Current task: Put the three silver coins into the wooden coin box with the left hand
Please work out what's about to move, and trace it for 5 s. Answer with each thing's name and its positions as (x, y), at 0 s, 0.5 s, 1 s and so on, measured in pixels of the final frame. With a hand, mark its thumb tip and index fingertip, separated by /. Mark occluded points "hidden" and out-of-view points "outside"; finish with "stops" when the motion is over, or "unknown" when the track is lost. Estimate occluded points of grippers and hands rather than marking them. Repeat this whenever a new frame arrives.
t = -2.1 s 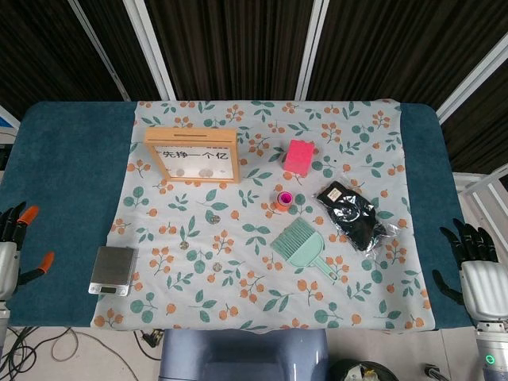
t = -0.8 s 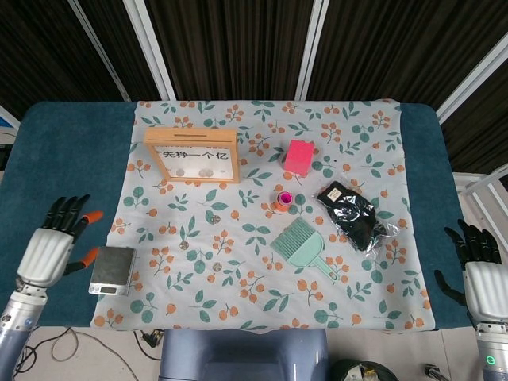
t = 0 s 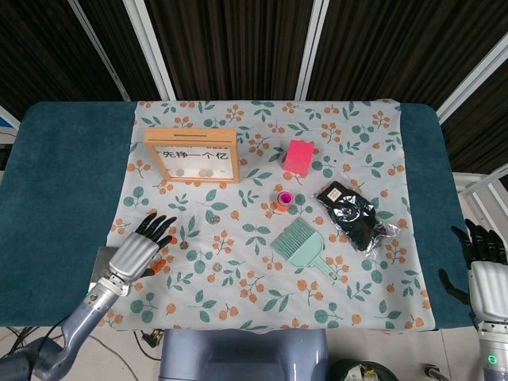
silver coin: (184, 245) (184, 245) (184, 245) (184, 245) (184, 245) (184, 245) (184, 244) (183, 238) (185, 231) (186, 212) (176, 157)
left hand: (164, 262)/(172, 238) (174, 256)/(181, 237) (176, 252)/(184, 236) (180, 253)/(187, 240) (181, 251)/(187, 241) (182, 248)/(187, 241) (182, 247)/(186, 240) (181, 240)/(185, 235) (184, 232)/(187, 227) (184, 214)/(187, 209) (175, 159)/(178, 154)

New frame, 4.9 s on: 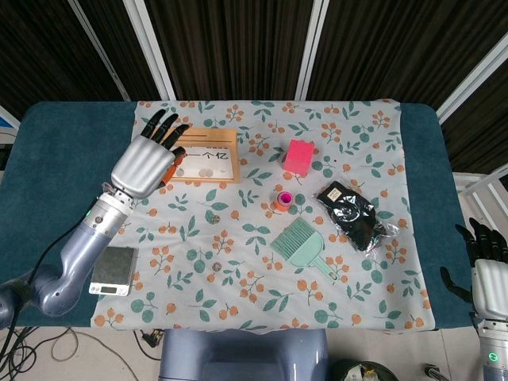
silver coin: (176, 165) (176, 126) (175, 121) (180, 127) (187, 130) (188, 131) (189, 133) (198, 172) stops
left hand: (175, 167)/(179, 162) (175, 128)/(178, 123) (174, 123)/(177, 118) (178, 128)/(182, 124) (186, 132)/(190, 127) (187, 133)/(190, 128) (187, 136)/(191, 130) (187, 141)/(200, 115) (201, 129)/(209, 106) (183, 220)/(191, 202) (209, 265)/(220, 251)
right hand: (443, 268)/(456, 225) (443, 266)/(459, 225) (446, 265)/(464, 223) (448, 264)/(467, 223) (450, 263)/(470, 222) (452, 263)/(472, 222) stops

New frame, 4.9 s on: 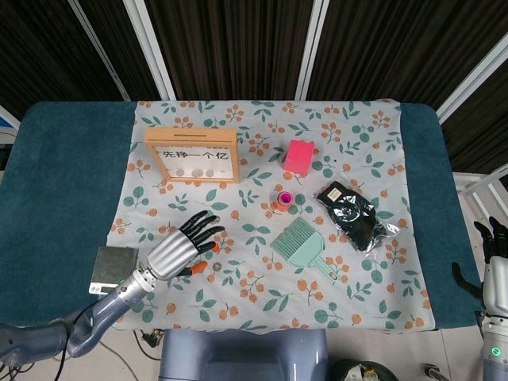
silver coin: (217, 267) (217, 267) (217, 267) (217, 266) (217, 266) (216, 267) (216, 267) (214, 268) (215, 263) (211, 239) (214, 171)
left hand: (206, 264)/(217, 248) (217, 273)/(229, 260) (216, 273)/(226, 262) (208, 270)/(219, 258) (209, 270)/(220, 261) (211, 271)/(221, 264) (213, 270)/(221, 263) (211, 271)/(217, 265) (213, 265)/(218, 260) (209, 241)/(214, 235) (212, 174)/(216, 168)

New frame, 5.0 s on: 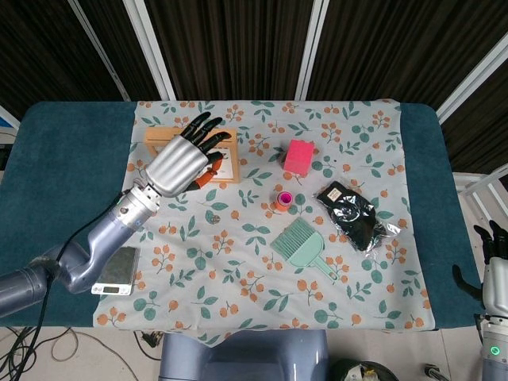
silver coin: (214, 171) (198, 125) (183, 123) (185, 129) (187, 131) (188, 134) (188, 135) (188, 135) (188, 136) (192, 136) (191, 142)
left hand: (212, 174)/(216, 168) (196, 127)/(199, 122) (182, 125)/(185, 120) (183, 131)/(187, 125) (186, 133)/(189, 128) (186, 136)/(189, 131) (186, 137)/(189, 132) (186, 138)/(190, 131) (186, 139)/(191, 130) (192, 140)/(196, 131) (195, 138)/(198, 128)

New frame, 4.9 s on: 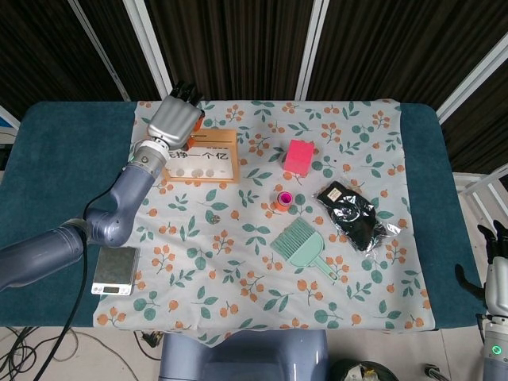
silver coin: (193, 136) (185, 166) (183, 172) stops
left hand: (194, 139)/(197, 129) (199, 135)/(201, 124) (178, 167)/(181, 154) (170, 212)/(176, 200) (186, 227)/(194, 215) (203, 229)/(213, 217) (210, 227)/(220, 215) (212, 226)/(221, 215) (213, 225)/(220, 217) (212, 225)/(218, 218) (208, 225)/(215, 218)
right hand: (458, 265)/(479, 226) (459, 265)/(479, 226) (460, 264)/(481, 226) (460, 264)/(482, 225) (462, 264)/(484, 225) (462, 264)/(484, 225) (463, 264)/(485, 225) (464, 264)/(487, 225) stops

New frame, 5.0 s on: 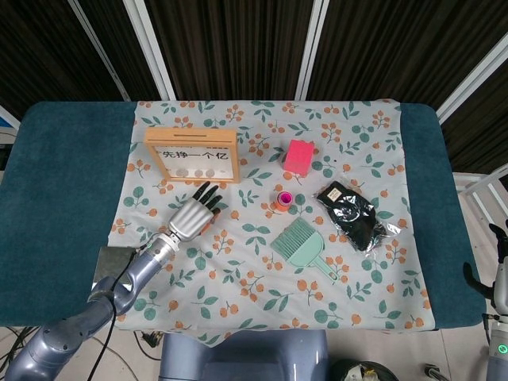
silver coin: (212, 220) (211, 219) (210, 218) (210, 217) (231, 207) (236, 146) (216, 128) (202, 126) (198, 132) stops
left hand: (208, 225)/(214, 217) (206, 222)/(212, 215) (205, 222)/(211, 214) (208, 217)/(213, 210) (230, 208)/(234, 203) (233, 147)/(237, 142) (214, 130)/(218, 125) (200, 128)/(203, 123) (196, 133)/(198, 128) stops

